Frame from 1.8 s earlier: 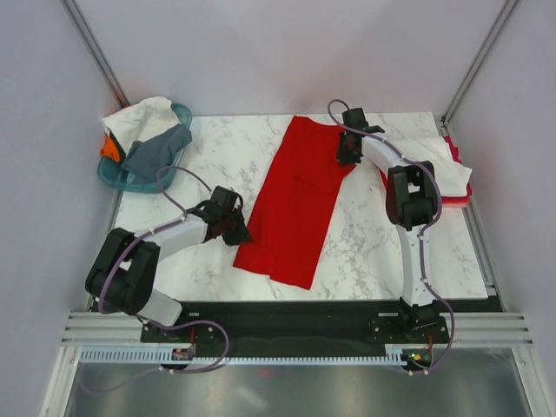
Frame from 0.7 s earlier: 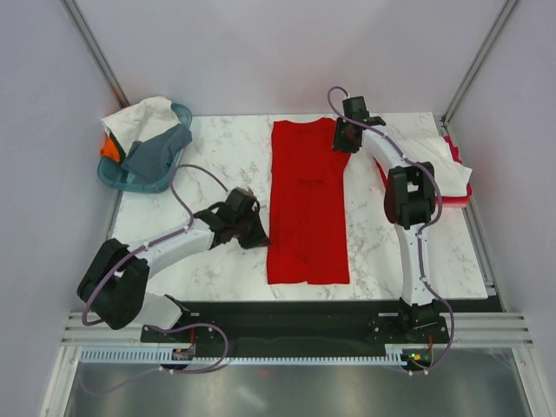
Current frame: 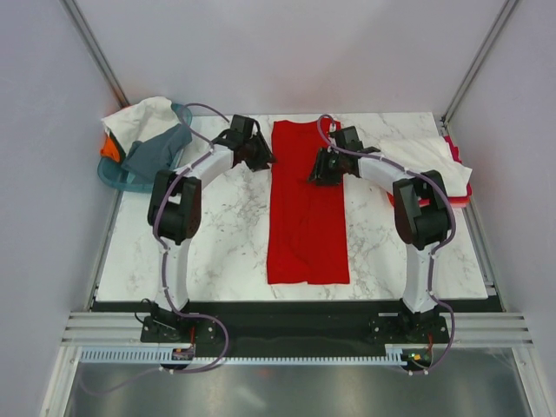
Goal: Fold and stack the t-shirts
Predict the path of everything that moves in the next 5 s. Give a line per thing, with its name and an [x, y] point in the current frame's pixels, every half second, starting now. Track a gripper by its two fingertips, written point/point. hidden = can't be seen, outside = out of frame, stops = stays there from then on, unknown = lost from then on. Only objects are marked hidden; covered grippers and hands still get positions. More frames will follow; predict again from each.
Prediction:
robot's left gripper: [269, 167]/[277, 162] [275, 163]/[279, 160] [277, 161]/[279, 159] [276, 159]/[278, 158] [269, 161]/[279, 154] [254, 192]/[264, 186] [258, 243]/[269, 239] [265, 259]/[273, 257] [267, 266]/[267, 266] [265, 270]/[265, 270] [265, 271]/[265, 271]
robot's right gripper: [309, 181]/[316, 183] [301, 186]/[307, 188] [295, 181]/[300, 184] [298, 181]/[304, 183] [300, 179]/[307, 181] [292, 176]/[298, 178] [294, 180]/[300, 182] [298, 182]/[298, 182] [298, 183]/[298, 183] [300, 183]/[300, 183] [302, 181]/[302, 181]

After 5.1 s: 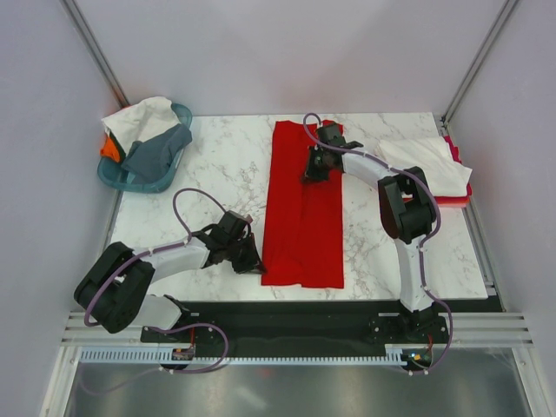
robot's left gripper: [265, 271]/[265, 271] [265, 272]/[266, 272] [261, 272]/[267, 271] [260, 274]/[265, 273] [259, 275]/[264, 274] [260, 276]/[264, 275] [262, 276]/[266, 275] [260, 281]/[264, 280] [261, 283]/[266, 282] [263, 284]/[268, 283] [267, 284]/[267, 284]
robot's right gripper: [303, 181]/[303, 181] [308, 190]/[315, 192] [297, 254]/[306, 252] [290, 278]/[297, 276] [294, 279]/[302, 277] [300, 281]/[301, 281] [299, 285]/[299, 285] [304, 281]/[313, 280] [342, 275]/[352, 276] [342, 285]/[349, 285] [344, 284]/[344, 284]

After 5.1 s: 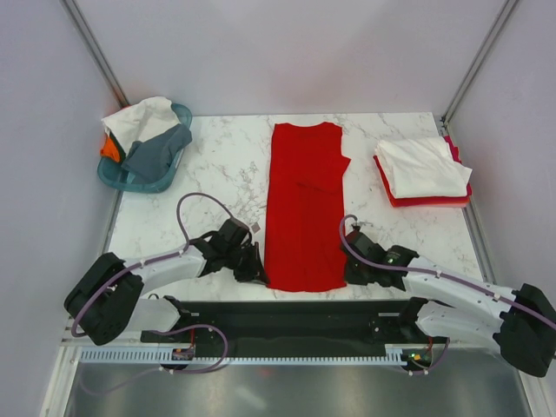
red t-shirt: [306, 208] [307, 188] [307, 178] [307, 175] [307, 175] [307, 175] [307, 175] [307, 175] [306, 177] [304, 182] [303, 192]
robot's left gripper: [268, 281]/[268, 281] [275, 226]/[275, 226] [275, 183]/[275, 183] [273, 177]/[273, 177] [272, 181]/[274, 180] [259, 188]/[271, 181] [260, 215]/[272, 209] [262, 219]/[271, 215] [267, 222]/[272, 219] [267, 230]/[267, 230] [263, 240]/[263, 240]
robot's right gripper: [344, 278]/[344, 278] [346, 227]/[346, 227] [347, 192]/[347, 192] [344, 177]/[344, 177] [340, 176]/[348, 179] [345, 190]/[356, 193] [341, 217]/[350, 219] [342, 223]/[345, 223] [342, 223]/[342, 223] [344, 225]/[344, 225] [346, 229]/[346, 229]

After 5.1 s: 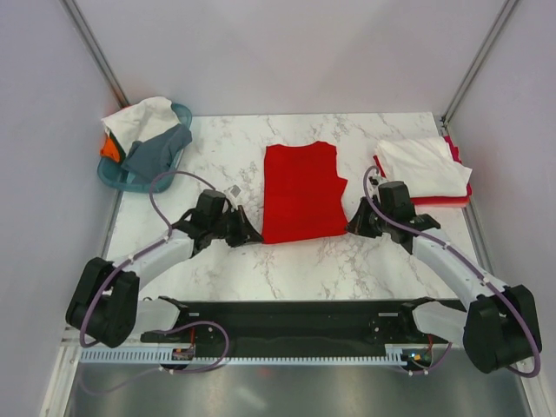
red t-shirt: [303, 194] [304, 196] [304, 192] [304, 190] [304, 188] [305, 186] [305, 186] [307, 184] stops
robot's left gripper: [262, 239]/[262, 239] [262, 226]/[262, 226] [263, 195]/[263, 195] [261, 171]/[261, 171] [266, 159]/[266, 159] [258, 170]/[273, 158] [260, 177]/[270, 169] [265, 177]/[275, 171] [268, 177]/[277, 171] [267, 175]/[279, 168] [269, 170]/[279, 164]
robot's right gripper: [346, 229]/[346, 229] [349, 210]/[349, 210] [347, 185]/[347, 185] [342, 162]/[342, 162] [339, 157]/[340, 157] [332, 164]/[344, 169] [333, 165]/[340, 168] [334, 161]/[342, 165] [334, 161]/[346, 165] [336, 161]/[350, 165] [338, 158]/[349, 162]

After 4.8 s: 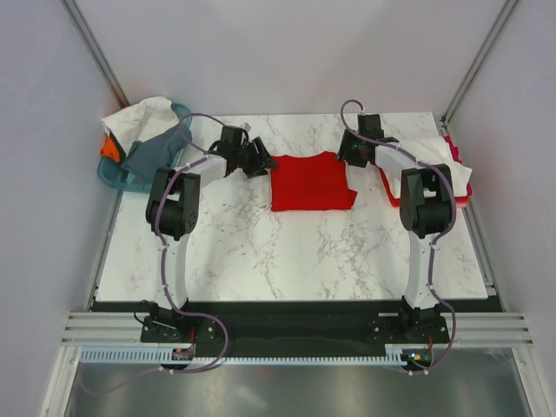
red t-shirt: [310, 182] [310, 182] [310, 182] [309, 182] [309, 180] [308, 180] [314, 144] [387, 135] [446, 152] [440, 162] [436, 159]
robot's left gripper: [268, 172]/[278, 166] [272, 171]/[281, 166] [272, 169]/[284, 162] [265, 170]/[279, 163] [273, 167]/[279, 164] [277, 164]/[277, 164] [284, 133]/[284, 133] [346, 121]/[346, 121] [413, 151]/[413, 151] [416, 148]/[416, 148] [406, 141]/[406, 141]
robot's right gripper: [338, 159]/[350, 163] [337, 160]/[347, 163] [334, 158]/[345, 162] [335, 158]/[345, 161] [334, 157]/[342, 160] [336, 158]/[336, 158] [353, 128]/[353, 128] [442, 96]/[442, 96] [503, 127]/[503, 127] [491, 137]/[491, 137] [480, 132]/[480, 132]

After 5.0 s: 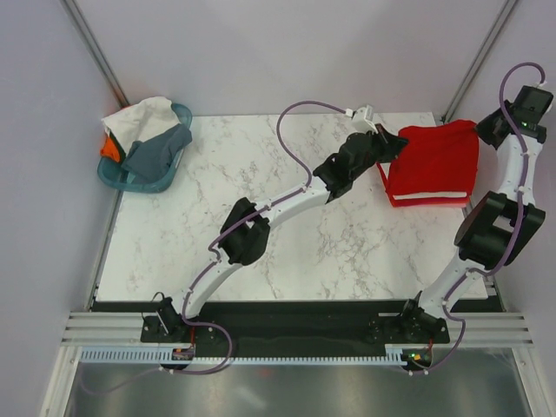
red t-shirt: [436, 159] [424, 160] [421, 161] [421, 161] [421, 161] stops
robot's left gripper: [405, 140]/[405, 140] [375, 143]/[385, 137] [355, 127]/[374, 122] [307, 143]/[328, 138] [282, 168]/[302, 165] [278, 183]/[298, 180] [274, 186]/[294, 184] [267, 193]/[288, 191] [252, 199]/[274, 196] [237, 206]/[260, 202] [226, 212]/[249, 207]
robot's right gripper: [478, 131]/[478, 131] [453, 124]/[465, 139] [453, 115]/[463, 128] [402, 146]/[402, 146] [388, 167]/[388, 167] [401, 154]/[401, 154] [408, 171]/[408, 171] [432, 154]/[432, 155] [430, 156]/[430, 157] [391, 132]/[391, 133] [383, 141]/[384, 143]

